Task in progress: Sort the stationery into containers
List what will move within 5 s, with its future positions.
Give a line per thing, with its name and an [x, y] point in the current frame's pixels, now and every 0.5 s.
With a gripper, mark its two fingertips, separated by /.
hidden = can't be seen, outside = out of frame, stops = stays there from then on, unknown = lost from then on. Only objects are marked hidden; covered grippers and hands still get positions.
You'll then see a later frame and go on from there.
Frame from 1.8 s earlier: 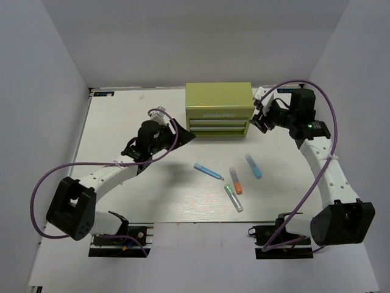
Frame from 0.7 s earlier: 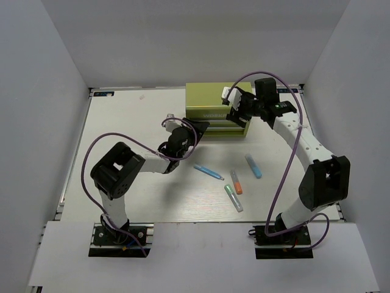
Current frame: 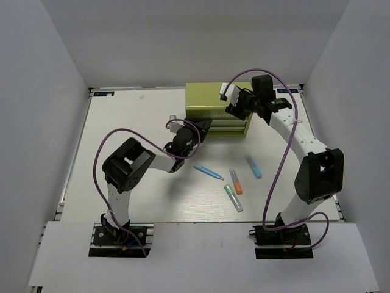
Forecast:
robot's left gripper: [208, 126]/[210, 120] [208, 125]/[210, 118] [210, 121]/[211, 117] [211, 119]/[211, 118] [212, 125]/[212, 124] [211, 134]/[212, 133] [211, 144]/[213, 138] [208, 147]/[213, 140] [187, 144]/[204, 141] [166, 152]/[186, 150] [165, 155]/[184, 151]
robot's right gripper: [231, 112]/[235, 100] [231, 111]/[235, 100] [231, 110]/[234, 101] [232, 110]/[234, 102] [232, 110]/[234, 102] [232, 110]/[234, 102] [230, 113]/[235, 97] [236, 124]/[242, 107] [248, 144]/[251, 140] [254, 168]/[263, 161] [253, 172]/[262, 166]

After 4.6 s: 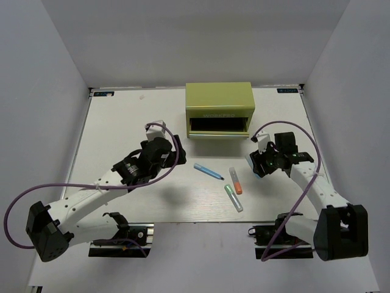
blue highlighter with clear cap: [253, 166] [253, 166] [250, 169] [243, 154] [232, 123] [227, 122] [225, 129] stops
robot's left gripper: [164, 155]/[184, 152] [167, 154]/[186, 151] [177, 159]/[195, 155] [181, 160]/[198, 155] [183, 162]/[201, 157] [198, 157]/[215, 157] [223, 161]/[238, 162] [232, 175]/[247, 173] [230, 181]/[243, 178] [231, 181]/[238, 180] [232, 181]/[236, 181]
robot's right gripper: [254, 171]/[263, 164] [253, 173]/[262, 167] [254, 172]/[258, 169] [250, 169]/[251, 163] [238, 123]/[239, 117] [230, 124]/[233, 111] [249, 116]/[250, 116] [260, 123]/[267, 120] [265, 129]/[274, 126] [270, 130]/[278, 127] [263, 134]/[277, 129]

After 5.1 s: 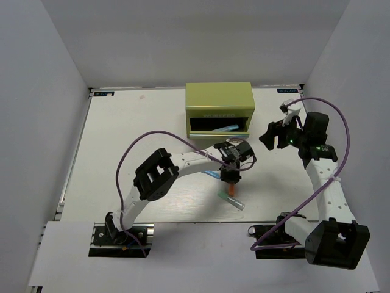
orange highlighter with clear cap: [232, 184] [236, 164] hidden hidden hidden hidden hidden hidden hidden hidden hidden
green highlighter with clear cap: [231, 200] [231, 200] [231, 200] [231, 200] [231, 200] [231, 200] [231, 200] [231, 200] [231, 199] [233, 192] [228, 167]
robot's left gripper: [230, 181]/[234, 181] [238, 158]/[242, 160] [223, 134]/[225, 139] [219, 122]/[220, 126] [218, 116]/[220, 121] [214, 108]/[224, 126] [173, 120]/[195, 126] [169, 165]/[187, 159] [169, 171]/[185, 162] [169, 172]/[185, 163] [172, 174]/[189, 165]
robot's right gripper: [260, 137]/[273, 131] [260, 140]/[272, 134] [261, 141]/[273, 134] [262, 142]/[274, 135] [258, 148]/[271, 139] [252, 166]/[257, 154] [242, 198]/[242, 185] [232, 198]/[233, 184] [227, 203]/[229, 190] [230, 194]/[230, 190] [222, 152]/[223, 147]

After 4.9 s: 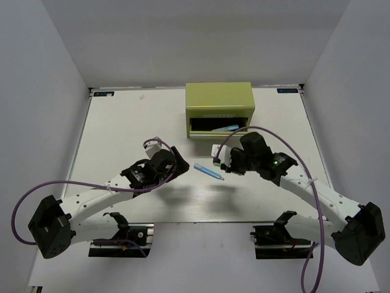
robot's left gripper: [171, 174]/[188, 165] [174, 173]/[190, 164] [173, 174]/[189, 165] [174, 175]/[190, 166] [176, 175]/[192, 166] [187, 167]/[201, 158] [194, 155]/[206, 145] [206, 142]/[209, 137] [206, 139]/[210, 130] [208, 132]/[210, 125] [209, 127]/[210, 124]
robot's right gripper: [224, 167]/[225, 162] [220, 131]/[221, 127] [219, 126]/[221, 116] [215, 134]/[215, 134] [217, 140]/[217, 140] [221, 127]/[221, 127] [225, 123]/[225, 123] [223, 132]/[225, 126] [226, 130]/[231, 122] [230, 122]/[235, 114] [232, 119]/[239, 108]

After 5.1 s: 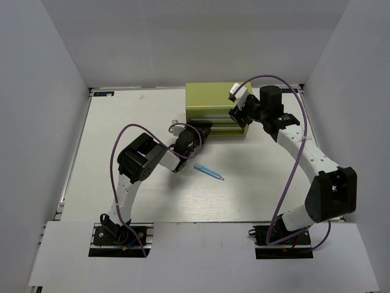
blue pointed pen: [208, 172] [208, 172] [208, 172] [208, 172] [208, 172] [208, 172] [209, 172] [209, 164] [211, 139] [218, 135] hidden
robot's left gripper: [209, 127]/[210, 124] [209, 132]/[210, 129] [209, 139]/[210, 136] [206, 145]/[210, 133] [197, 155]/[208, 145] [161, 171]/[177, 162] [148, 180]/[162, 170] [149, 180]/[165, 170] [152, 178]/[167, 168] stops
robot's right gripper: [231, 117]/[239, 105] [226, 107]/[233, 95] [226, 109]/[232, 98] [230, 115]/[236, 104] [228, 155]/[228, 148] [213, 181]/[213, 169] [205, 173]/[207, 167] [206, 167]/[206, 164] [210, 138]/[210, 135] [212, 130]/[213, 125] [210, 129]/[210, 129]

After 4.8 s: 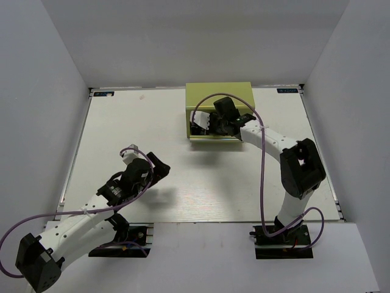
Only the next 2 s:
robot's right gripper: [213, 127]/[213, 127] [209, 142]/[209, 142] [213, 142]/[213, 142] [216, 130]/[216, 130] [207, 145]/[212, 128]

